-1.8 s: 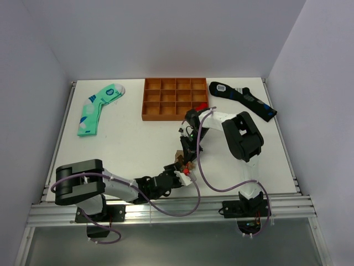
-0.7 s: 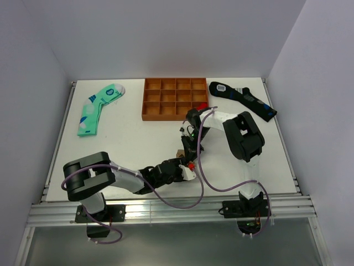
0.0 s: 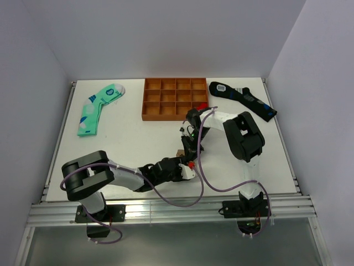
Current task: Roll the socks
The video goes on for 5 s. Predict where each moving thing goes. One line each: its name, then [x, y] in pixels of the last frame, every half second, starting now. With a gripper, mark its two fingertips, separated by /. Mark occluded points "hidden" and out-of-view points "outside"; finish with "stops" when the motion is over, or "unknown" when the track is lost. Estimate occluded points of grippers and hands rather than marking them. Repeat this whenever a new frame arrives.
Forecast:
brown argyle sock: [185, 160] [186, 160] [186, 160] [186, 160] [186, 160] [186, 160] [186, 160] [187, 159] [190, 159] [192, 160] [193, 161]
robot's left gripper: [183, 159]/[186, 170] [180, 158]/[182, 170] [179, 156]/[182, 169] [177, 156]/[180, 169] [184, 158]/[186, 171] [185, 160]/[186, 173] [186, 159]/[187, 171] [185, 159]/[187, 170] [189, 161]/[190, 169] stops
robot's right gripper: [187, 164]/[188, 164] [187, 164]/[188, 164] [188, 164]/[189, 164] [188, 164]/[189, 164] [188, 164]/[189, 164] [188, 164]/[189, 164] [188, 164]/[189, 164] [188, 164]/[189, 164] [191, 163]/[192, 163] [192, 162]/[193, 162] [191, 160]/[195, 160]

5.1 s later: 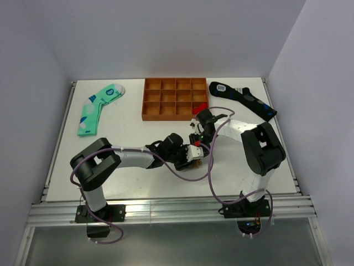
brown argyle sock: [193, 161] [195, 163] [197, 166] [197, 167] [196, 167] [195, 168] [194, 170] [193, 171] [192, 173] [188, 175] [186, 175]
robot's left gripper: [190, 161]/[191, 168] [192, 163]/[193, 169] [195, 168]/[195, 173] [195, 169]/[196, 173] [194, 170]/[194, 173] [193, 170]/[194, 174] [193, 172]/[193, 175] [191, 174]/[192, 177] [191, 175]/[192, 177] [188, 177]/[188, 179] [187, 177]/[188, 179]
robot's right gripper: [191, 160]/[195, 160] [192, 153]/[198, 154] [198, 143]/[203, 144] [205, 146]/[210, 148] [203, 153]/[207, 155] [198, 156]/[202, 156] [194, 158]/[199, 158] [193, 167]/[198, 168] [197, 161]/[203, 160] [192, 178]/[198, 175] [186, 180]/[193, 176]

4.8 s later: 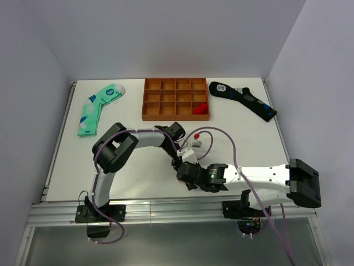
robot's right gripper: [187, 181]/[194, 177] [184, 179]/[191, 174] [182, 179]/[189, 173] [179, 181]/[187, 173] [178, 181]/[185, 173] [177, 180]/[183, 172] [177, 180]/[183, 172] [182, 180]/[188, 173] [183, 175]/[191, 171] stops

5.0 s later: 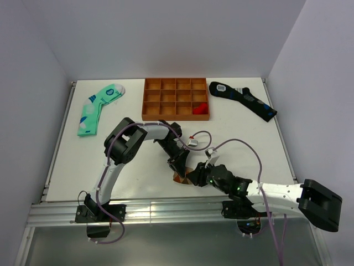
brown argyle sock: [183, 176] [182, 175] [182, 172] [182, 167] [178, 164] [173, 165] [172, 165] [170, 164] [169, 164] [167, 163] [165, 163]
robot's left gripper: [183, 177]/[184, 177] [182, 176]/[183, 176] [181, 171]/[183, 172] [182, 162]/[184, 163] [175, 147]/[177, 148] [166, 139]/[167, 139] [161, 153]/[163, 153] [155, 152]/[159, 152] [158, 166]/[166, 164] [157, 168]/[165, 163] [159, 171]/[165, 165]
robot's right gripper: [186, 174]/[190, 173] [186, 173]/[188, 173] [187, 170]/[188, 170] [187, 165]/[189, 165] [184, 166]/[185, 166] [178, 166]/[179, 166] [174, 164]/[175, 164] [174, 163]/[175, 163] [174, 163]/[175, 163] [173, 162]/[174, 163] [171, 162]/[172, 162]

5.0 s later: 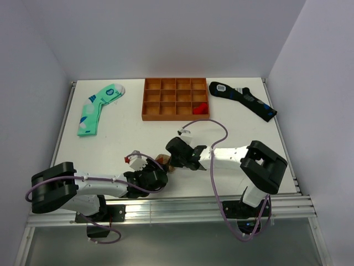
brown argyle sock: [165, 163] [164, 163] [162, 162] [162, 161] [161, 159] [165, 157] [163, 151] [159, 139] [161, 108] [177, 97] [184, 101]
robot's left gripper: [159, 171]/[165, 165] [158, 170]/[164, 163] [155, 166]/[160, 158] [154, 164]/[161, 157] [157, 160]/[160, 156] [162, 157]/[165, 153] [155, 153]/[159, 150] [154, 138]/[158, 135] [158, 107]/[161, 104] [176, 93]/[179, 91] [183, 101]/[186, 99]
robot's right gripper: [171, 162]/[172, 162] [170, 163]/[171, 163] [168, 162]/[169, 162] [167, 161]/[168, 162] [167, 161]/[168, 161] [172, 158]/[176, 158] [189, 154]/[194, 155] [197, 149]/[202, 150] [204, 146]/[209, 147] [216, 142]/[222, 143] [219, 142]/[225, 143]

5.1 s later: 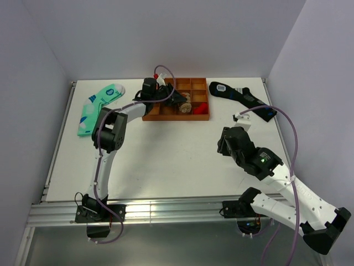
brown argyle sock: [185, 103] [185, 103] [183, 106] [183, 106] [182, 106] [184, 105] [183, 106] [179, 106] [177, 107] [176, 107] [173, 109]
orange compartment tray: [175, 99] [175, 99] [175, 99] [175, 99] [176, 99] [176, 98] [176, 98] [172, 98] [170, 98] [170, 98] [166, 99]
red rolled sock: [201, 109] [201, 109] [201, 109] [201, 109] [201, 108] [201, 106] [201, 106] [197, 106] [195, 107] [195, 107] [192, 108]
robot's left gripper: [184, 102]/[186, 100] [183, 103]/[186, 101] [181, 105]/[184, 104] [181, 107]/[185, 105] [179, 106]/[183, 104] [180, 106]/[185, 104] [179, 106]/[184, 106] [175, 107]/[180, 106] [172, 107]/[177, 107] [172, 108]/[177, 109] [169, 110]/[173, 111]
robot's right gripper: [219, 142]/[225, 143] [219, 143]/[224, 143] [219, 143]/[224, 144] [218, 144]/[223, 144] [217, 144]/[222, 145] [216, 145]/[221, 145] [215, 146]/[220, 146] [214, 147]/[219, 147] [213, 148]/[217, 148] [212, 149]/[216, 149] [211, 151]/[215, 151]

